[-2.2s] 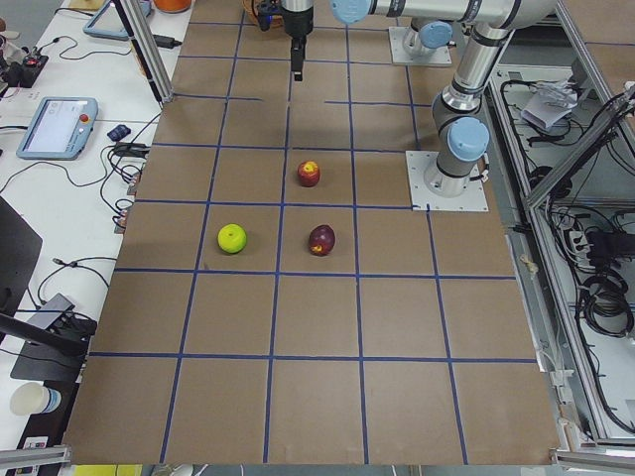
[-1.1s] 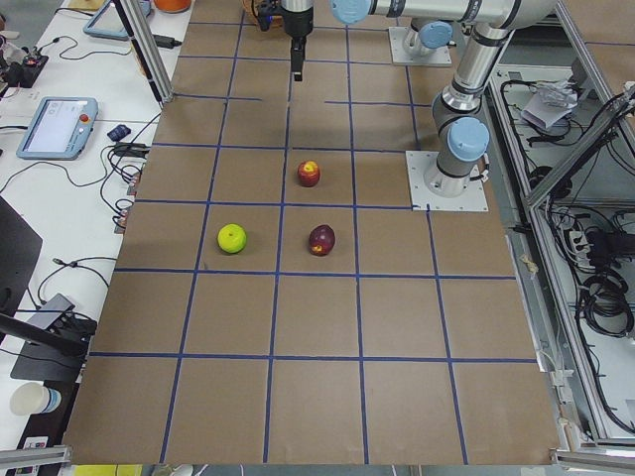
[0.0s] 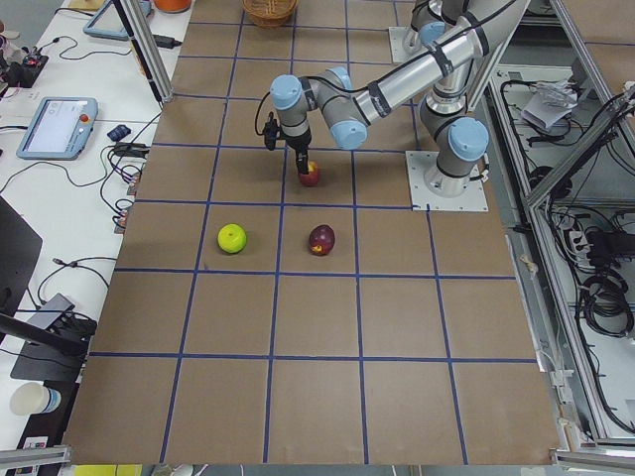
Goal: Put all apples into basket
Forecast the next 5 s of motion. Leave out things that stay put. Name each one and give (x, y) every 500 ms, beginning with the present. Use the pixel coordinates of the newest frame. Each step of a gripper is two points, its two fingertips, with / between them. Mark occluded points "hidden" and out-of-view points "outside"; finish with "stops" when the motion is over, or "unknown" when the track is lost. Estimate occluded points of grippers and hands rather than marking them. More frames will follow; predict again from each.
red-yellow apple: (309, 174) (307, 172) (306, 170) (300, 153) (290, 123) (279, 92) (279, 92) (279, 92) hidden hidden hidden
robot's left gripper: (307, 175)/(306, 153) (309, 187)/(308, 165) (310, 188)/(309, 169) (300, 160)/(299, 142) (287, 111)/(286, 94) (281, 102)/(278, 86) (279, 96)/(276, 77) (270, 99)/(271, 79) (278, 142)/(282, 121) (302, 213)/(302, 187) (313, 239)/(316, 213)
robot's right gripper: outside outside outside outside outside outside outside outside (301, 18)/(304, 5) (281, 51)/(285, 37) (279, 79)/(284, 64)

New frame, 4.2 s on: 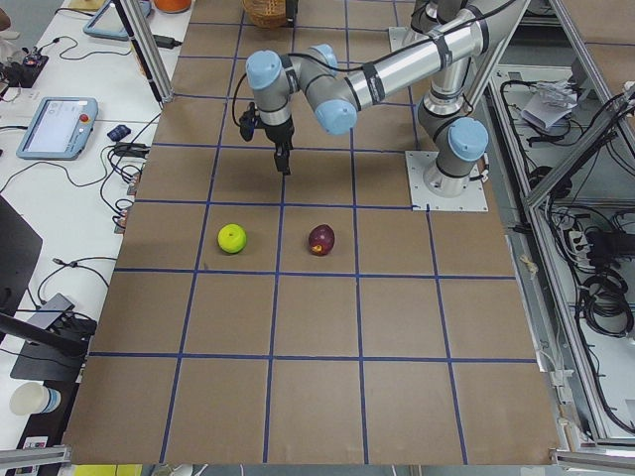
red-yellow apple: hidden hidden hidden (279, 92) (279, 92) (277, 79) (274, 62) (272, 51) hidden hidden hidden
dark red apple: (321, 240) (321, 240) (321, 240) (321, 240) (321, 240) (320, 238) (319, 235) (310, 216) (286, 162) (271, 117) (271, 97)
robot's left gripper: (286, 170)/(289, 147) (305, 225)/(307, 199) (316, 244)/(319, 218) (322, 246)/(325, 220) (324, 250)/(327, 225) (325, 250)/(327, 225) (322, 248)/(325, 224) (310, 235)/(315, 212) (278, 170)/(285, 149) (272, 120)/(274, 102) (274, 103)/(274, 86)
robot's right gripper: (292, 28)/(295, 15) (280, 63)/(285, 49) (279, 85)/(284, 70) (279, 91)/(284, 76) (279, 96)/(284, 81) (276, 102)/(280, 88) (274, 91)/(277, 79) (269, 41)/(273, 30) (269, 2)/outside outside outside

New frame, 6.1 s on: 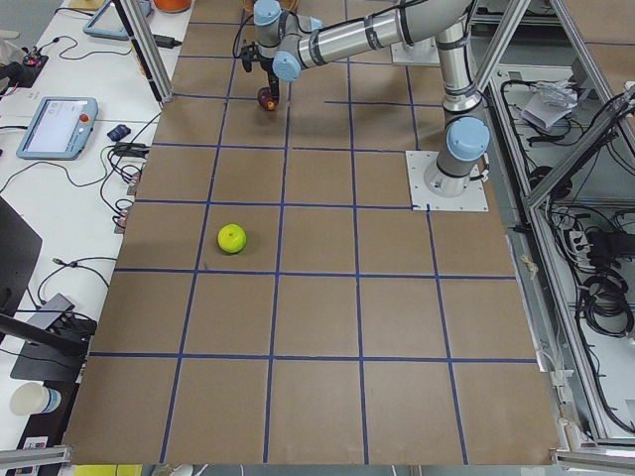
green apple: (232, 238) (232, 238) (232, 238) (232, 238) (232, 238) (232, 238) (233, 224) (237, 183) (242, 130) (254, 115) (263, 105)
robot's left gripper: (274, 102)/(272, 83) (257, 163)/(259, 140) (240, 230)/(249, 206) (231, 248)/(239, 222) (230, 250)/(237, 224) (231, 252)/(238, 227) (230, 241)/(237, 217) (235, 192)/(240, 168) (243, 140)/(245, 119) (254, 127)/(256, 106) (267, 105)/(268, 87)
robot's right gripper: outside outside (261, 21)/(265, 9) (269, 55)/(272, 42) (270, 88)/(271, 75) (266, 97)/(267, 85) (266, 100)/(267, 89) (264, 104)/(265, 93) (261, 103)/(263, 92) (256, 56)/(260, 46) (264, 2)/outside

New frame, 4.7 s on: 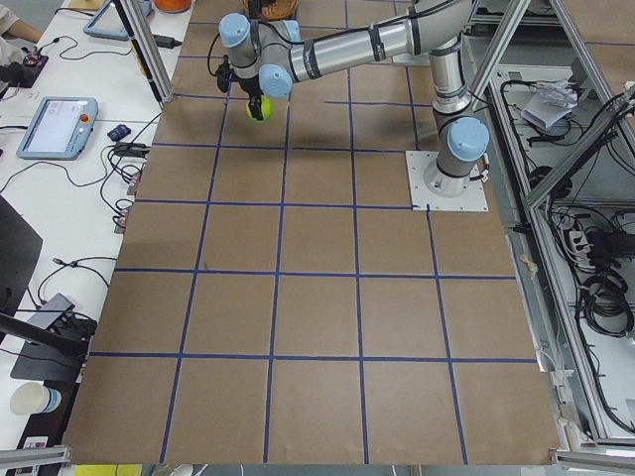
green apple: (259, 108) (267, 103) (275, 97) (282, 93) stops
robot's left gripper: (262, 117)/(263, 97) (275, 101)/(275, 85) (282, 102)/(281, 86) (280, 95)/(279, 78) (269, 84)/(269, 63) (294, 82)/(297, 62) (293, 83)/(297, 64) stops
robot's right gripper: (257, 24)/(260, 14) outside outside outside outside outside (266, 4)/outside (263, 42)/(267, 31) (267, 80)/(272, 68) (272, 92)/(277, 79) (278, 98)/(282, 85)

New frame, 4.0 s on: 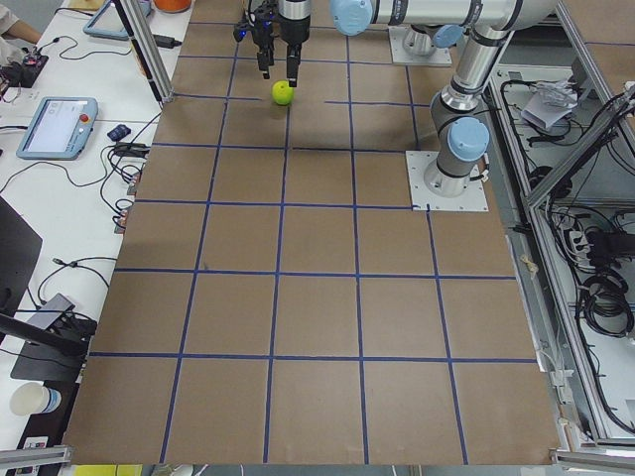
green apple: (282, 93) (282, 93) (282, 93) (281, 93) (280, 92) (276, 59) (271, 19) (269, 2) stops
robot's left gripper: (293, 88)/(295, 67) (293, 88)/(295, 67) (293, 88)/(295, 68) (293, 88)/(295, 67) (292, 88)/(295, 68) (289, 88)/(292, 67) (301, 90)/(304, 70) (308, 89)/(311, 69) (314, 77)/(319, 57) (312, 78)/(316, 58) (307, 84)/(311, 65)
robot's right gripper: (268, 82)/(272, 70) (272, 93)/(277, 80) (278, 98)/(283, 85) (282, 101)/(286, 88) (280, 100)/(284, 88) (274, 70)/(280, 58) (265, 21)/(271, 10) outside (270, 2)/outside (271, 9)/outside (271, 1)/outside

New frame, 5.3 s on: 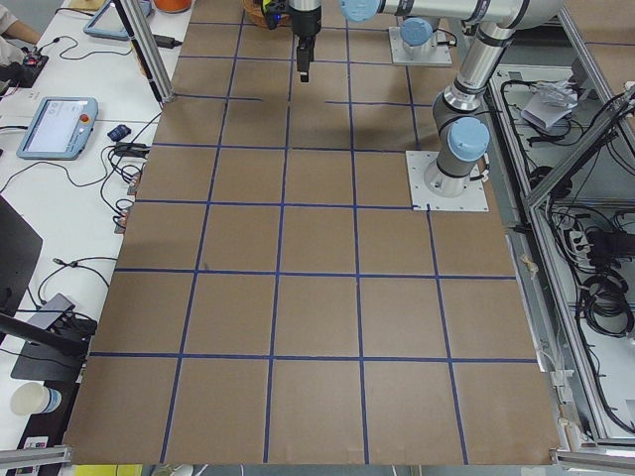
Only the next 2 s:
robot's left gripper: (305, 83)/(309, 64) (297, 70)/(301, 51) stops

